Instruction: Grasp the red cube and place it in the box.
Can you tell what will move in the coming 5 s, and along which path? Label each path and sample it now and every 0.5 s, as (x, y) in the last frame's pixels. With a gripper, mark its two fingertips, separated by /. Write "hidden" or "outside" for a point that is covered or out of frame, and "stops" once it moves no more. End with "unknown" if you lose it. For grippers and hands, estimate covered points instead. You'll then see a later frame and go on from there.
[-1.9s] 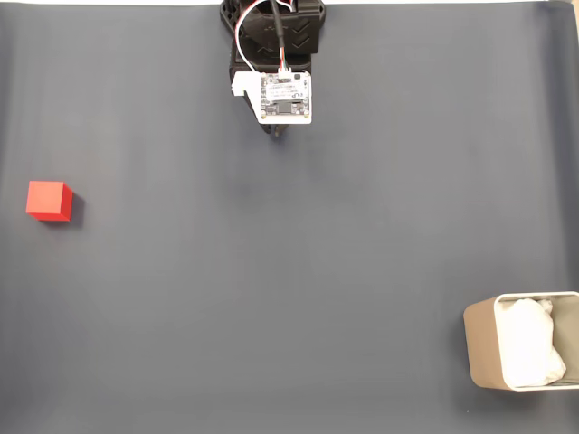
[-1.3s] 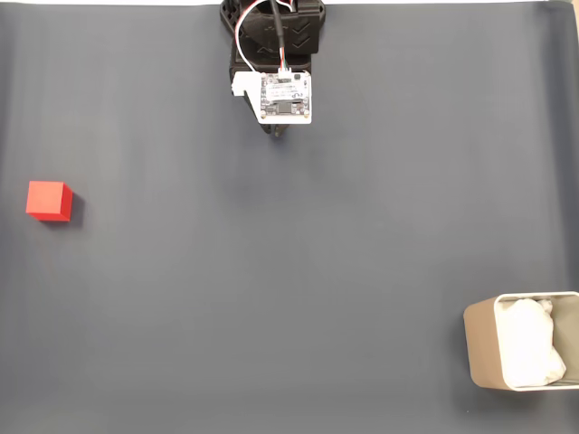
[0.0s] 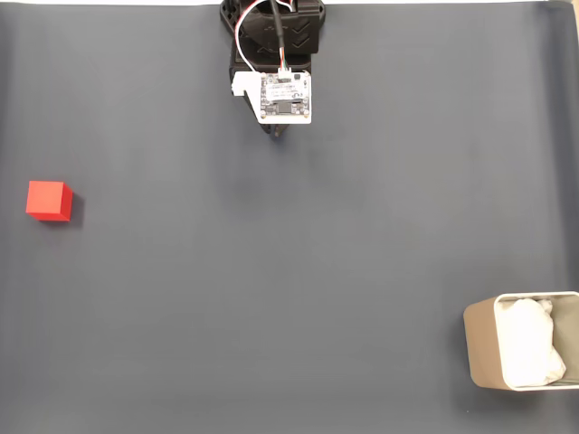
black robot gripper: (270, 133)/(277, 136) (268, 147)/(276, 150) (276, 161)/(289, 164) (251, 166)/(264, 171) (178, 165)/(190, 172) (102, 143)/(109, 153) (70, 149)/(84, 169) (38, 156)/(59, 185) (31, 152)/(64, 195) (39, 153)/(78, 201) (46, 161)/(92, 210)

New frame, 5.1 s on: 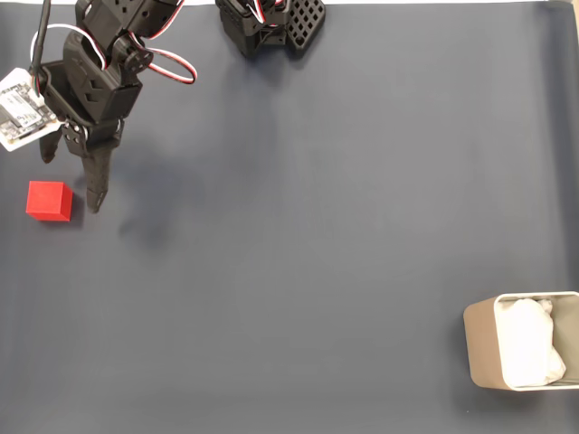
red cube: (50, 201) (50, 201) (49, 202) (48, 210) (47, 220) (51, 235) (50, 241) (41, 246) (36, 250) (46, 259) (97, 278)
black robot gripper: (47, 163)/(94, 212) (51, 169)/(98, 220) (52, 177)/(100, 228) (43, 189)/(93, 241) (38, 202)/(89, 254) (45, 215)/(94, 266) (47, 220)/(78, 261) (43, 223)/(67, 259) (39, 227)/(60, 261) (46, 235)/(73, 267) (91, 253)/(128, 279)

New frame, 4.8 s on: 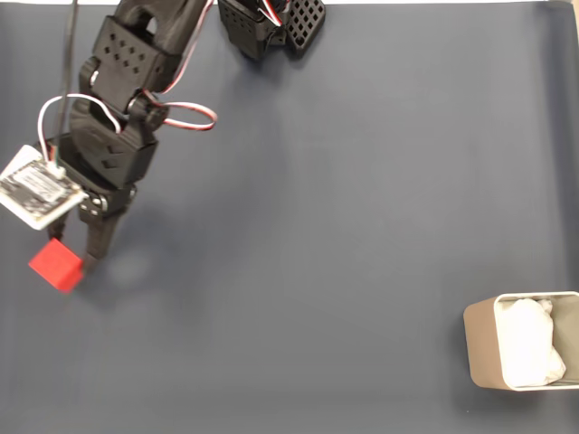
red cube: (57, 266) (158, 296) (295, 295) (411, 278) (496, 281) (537, 296) (563, 312) (572, 322) (571, 329) (561, 335) (553, 340)
black robot gripper: (55, 241)/(87, 270) (144, 273)/(190, 293) (270, 280)/(320, 282) (381, 271)/(427, 256) (463, 280)/(506, 258) (507, 297)/(548, 273) (534, 312)/(572, 288) (543, 323)/(577, 297) (542, 330)/(577, 304) (533, 335)/(572, 310) (525, 340)/(564, 316)

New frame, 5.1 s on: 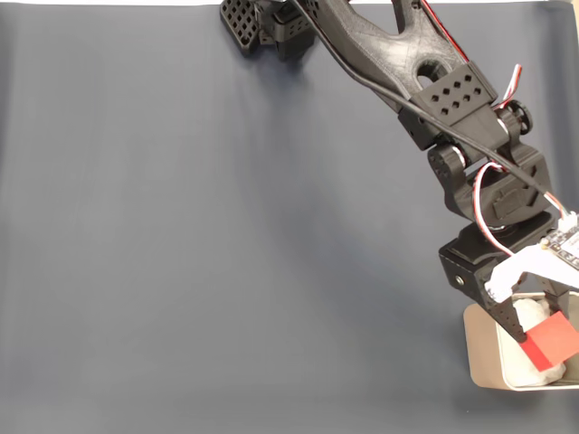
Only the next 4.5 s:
red cube: (551, 342) (516, 340) (513, 350) stops
black robot gripper: (523, 342)/(562, 317) (525, 343)/(577, 294) (527, 344)/(577, 289) (532, 347)/(577, 294) (533, 349)/(577, 299) (488, 365)/(519, 336) (328, 363)/(339, 361) (284, 225)/(296, 225) (274, 160)/(284, 162) (273, 141)/(281, 144)

